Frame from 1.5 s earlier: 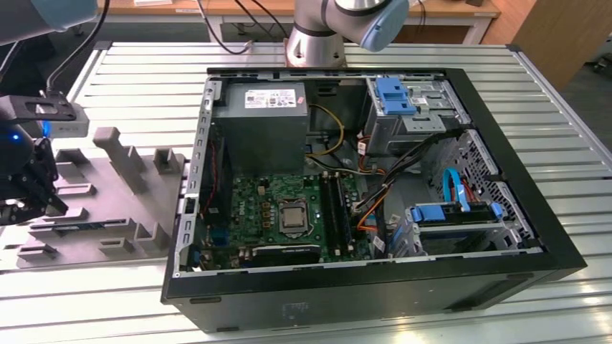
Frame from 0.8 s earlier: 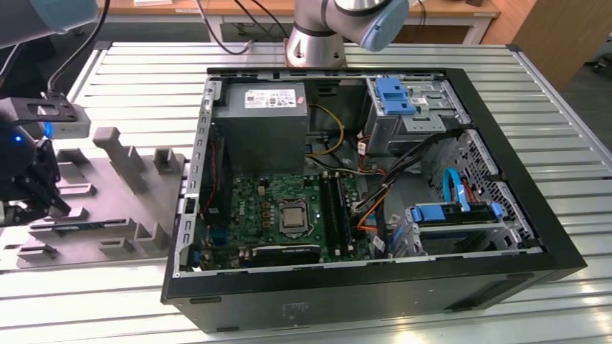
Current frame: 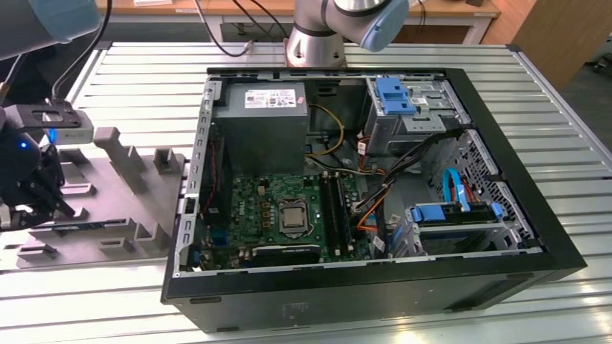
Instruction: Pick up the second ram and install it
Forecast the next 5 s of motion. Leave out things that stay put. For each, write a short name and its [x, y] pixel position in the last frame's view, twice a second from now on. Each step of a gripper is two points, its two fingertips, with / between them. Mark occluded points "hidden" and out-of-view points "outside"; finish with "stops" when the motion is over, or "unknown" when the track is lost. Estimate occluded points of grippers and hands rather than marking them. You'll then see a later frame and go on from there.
gripper: [70, 221]/[70, 221] [68, 222]/[68, 222] [69, 223]/[69, 223] [70, 224]/[70, 224] [72, 225]/[71, 225] [72, 225]/[72, 225] [73, 221]/[70, 229] [74, 219]/[70, 232] [76, 222]/[71, 234] [77, 223]/[73, 236] [79, 225]/[75, 237]

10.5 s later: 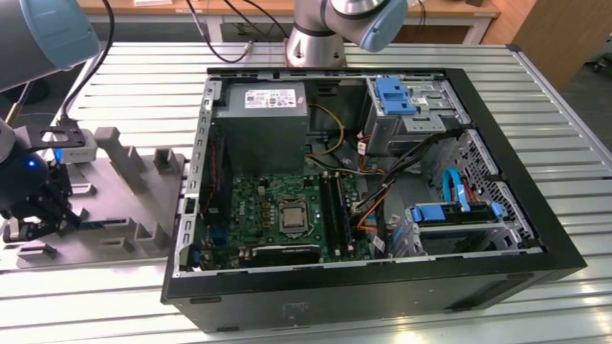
blue RAM stick: [79, 227] [78, 226] [75, 224] [72, 221] [69, 218] [66, 215] [62, 211] [57, 206] [53, 200] [48, 195] [39, 187]
gripper: [78, 228]/[77, 230] [78, 228]/[77, 230] [75, 225]/[74, 227] [72, 223]/[71, 225] [68, 220]/[68, 222] [65, 217]/[64, 219] [61, 214]/[60, 216] [57, 210]/[56, 212] [51, 204]/[50, 206] [43, 197]/[42, 199] [33, 189]/[32, 191]

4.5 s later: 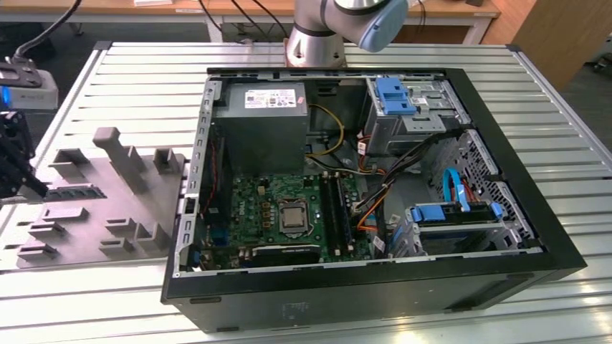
blue RAM stick: [48, 195] [39, 187] [30, 178] [21, 170] [13, 162] [5, 155] [0, 146] [0, 135] [0, 126] stops
gripper: [43, 197]/[42, 199] [33, 189]/[32, 191] [24, 181]/[23, 183] [16, 174]/[15, 177] [8, 168]/[7, 170] [0, 161]/outside outside outside outside stops

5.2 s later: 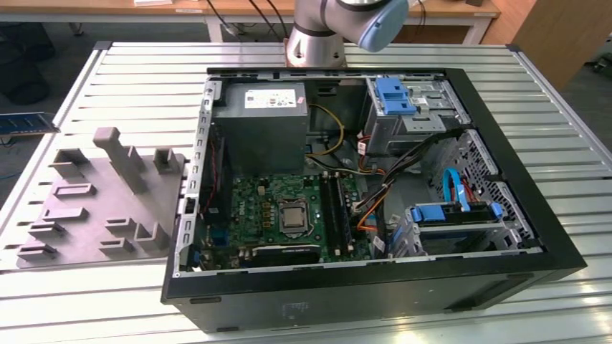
blue RAM stick: [0, 125] [2, 125] [14, 125] [33, 124] [56, 124] [78, 124] [100, 123] [123, 122] [145, 122] [166, 122] [188, 121]
gripper: outside outside [6, 129]/[5, 131] [26, 128]/[25, 130] [47, 128]/[46, 130] [71, 127]/[70, 129] [93, 127]/[92, 129] [116, 126]/[115, 128] [139, 125]/[138, 128] [159, 125]/[159, 127] [181, 124]/[181, 126]

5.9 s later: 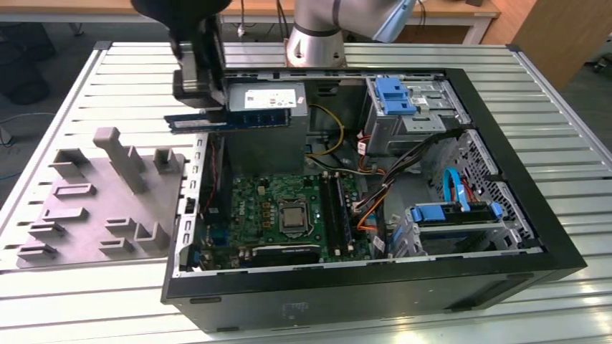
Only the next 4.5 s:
blue RAM stick: [228, 120] [249, 120] [270, 120] [288, 121] [298, 124] [301, 129] [303, 135] [303, 140] stops
gripper: [220, 123]/[220, 125] [241, 123]/[241, 125] [262, 122]/[262, 124] [282, 122]/[282, 124] [293, 125]/[293, 127] [296, 130]/[296, 132] [297, 135]/[297, 137] [298, 141]/[298, 142] [298, 145]/[298, 147] [298, 146]/[298, 148]

